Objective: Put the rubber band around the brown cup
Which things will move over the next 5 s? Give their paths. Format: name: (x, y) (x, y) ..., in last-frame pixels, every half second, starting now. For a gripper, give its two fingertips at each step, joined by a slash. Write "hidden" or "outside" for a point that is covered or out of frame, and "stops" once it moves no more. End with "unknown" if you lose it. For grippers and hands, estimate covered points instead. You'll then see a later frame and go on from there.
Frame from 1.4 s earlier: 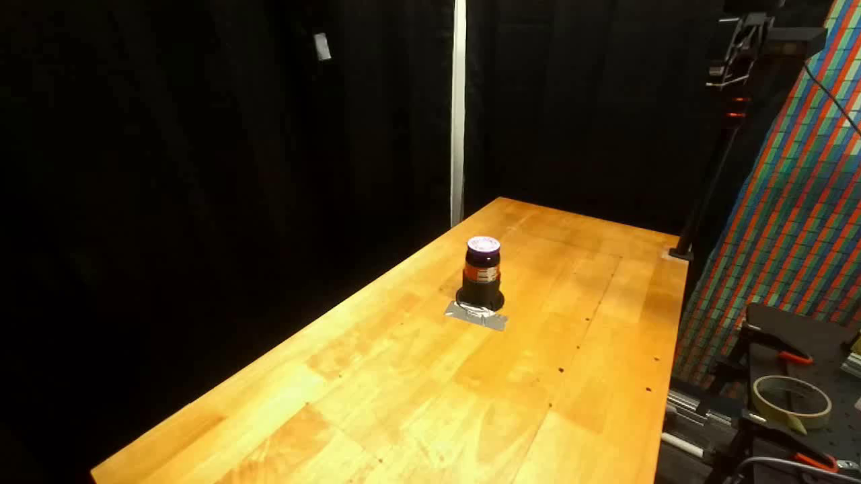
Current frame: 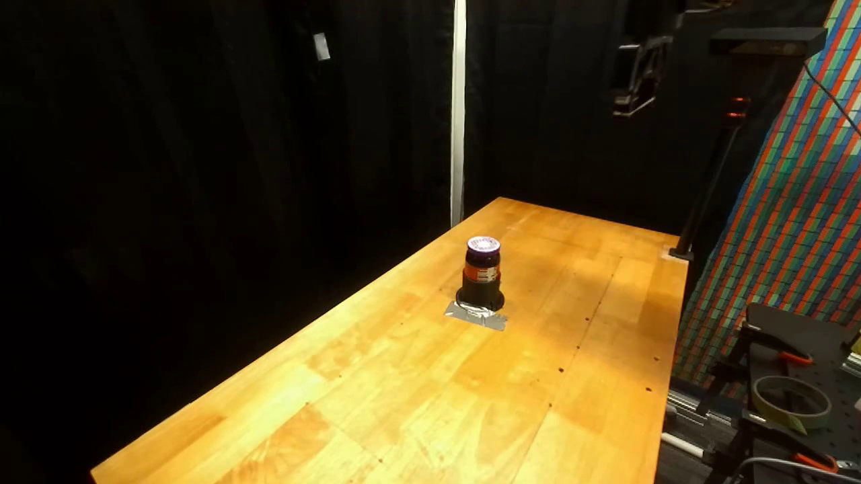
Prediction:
thin rubber band: (634, 108) (561, 153) (508, 193) (488, 220) (475, 237) (476, 246) (487, 241) (495, 254) (497, 259) (494, 262) (490, 263)
gripper: (645, 105)/(625, 118) (553, 155)/(529, 167) (520, 194)/(494, 203) (499, 219)/(472, 229) (488, 237)/(461, 248) (490, 244)/(463, 256) (502, 240)/(475, 253) (518, 253)/(492, 266) (529, 261)/(504, 275) (518, 264)/(493, 276) (522, 269)/(511, 274)

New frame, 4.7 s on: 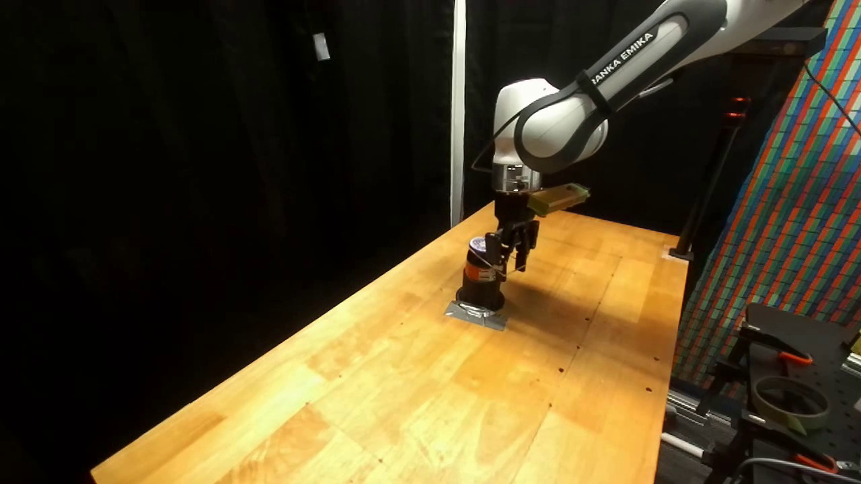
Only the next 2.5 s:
gripper: (520, 269)/(502, 279) (515, 262)/(511, 263) (508, 250)/(508, 250) (505, 243)/(505, 243) (516, 240)/(516, 240) (532, 250)/(529, 250)

